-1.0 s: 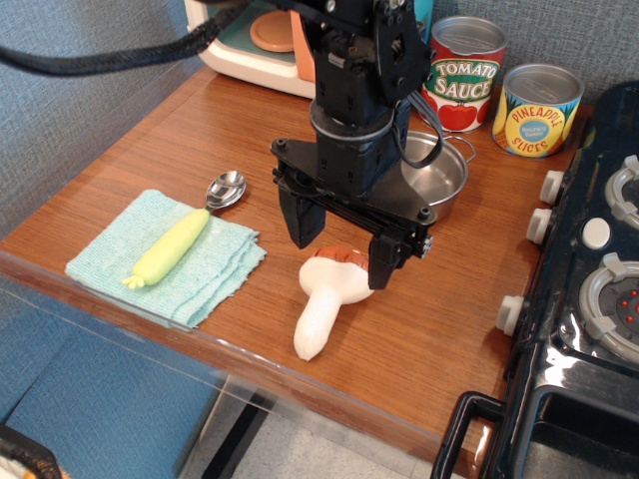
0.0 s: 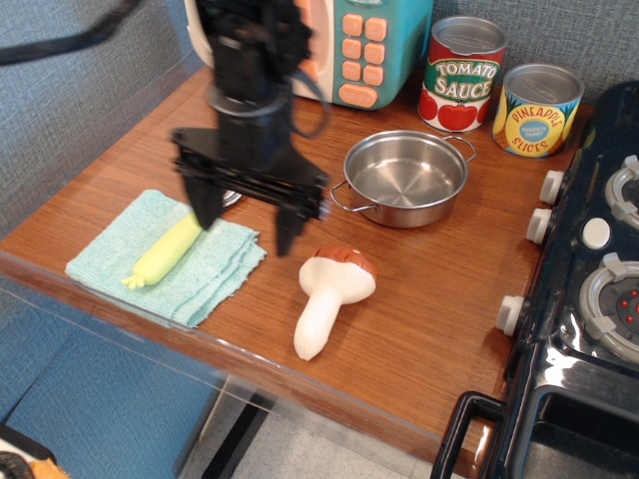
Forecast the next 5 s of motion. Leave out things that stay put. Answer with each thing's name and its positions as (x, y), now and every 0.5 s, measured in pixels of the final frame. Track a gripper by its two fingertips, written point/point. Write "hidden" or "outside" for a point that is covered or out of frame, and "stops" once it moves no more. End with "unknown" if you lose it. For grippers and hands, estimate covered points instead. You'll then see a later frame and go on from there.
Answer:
spoon with yellow-green handle: (185, 231) (185, 231) (185, 231) (179, 226) (177, 226) (179, 225) (182, 228) (215, 164) (206, 133) (191, 171) (181, 232)
light blue cloth: (167, 258) (167, 258) (167, 258) (164, 258) (164, 257) (164, 257) (166, 257) (219, 238) (226, 213) (211, 234) (209, 261)
black robot gripper: (206, 229)/(283, 254) (130, 242)/(203, 259) (112, 255)/(183, 269) (132, 259)/(171, 267) (134, 261)/(181, 269) (131, 261)/(196, 274) (145, 267)/(182, 275) (176, 205)/(215, 212) (168, 176)/(207, 181) (145, 193)/(199, 201) (126, 221)/(203, 235)

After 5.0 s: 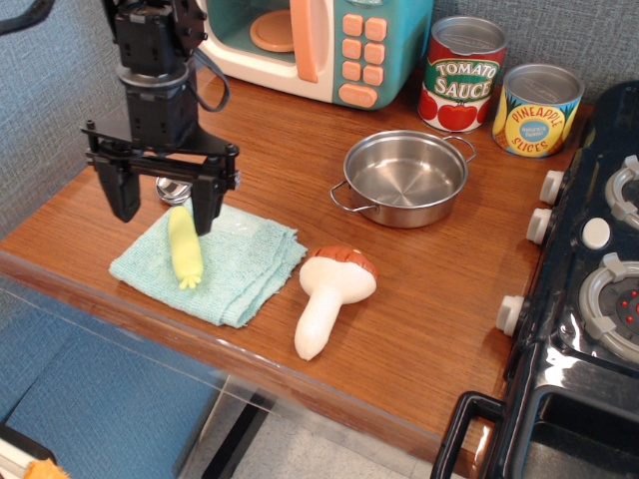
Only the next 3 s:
spoon with yellow-green handle: (181, 232) (181, 232) (181, 233) (184, 218) (203, 122) (198, 116) (190, 140)
black robot gripper: (126, 221)/(203, 235) (133, 238)/(206, 245) (147, 251)/(204, 258) (158, 239)/(194, 243) (177, 150)/(212, 153) (171, 130)/(202, 133) (165, 124)/(200, 132)

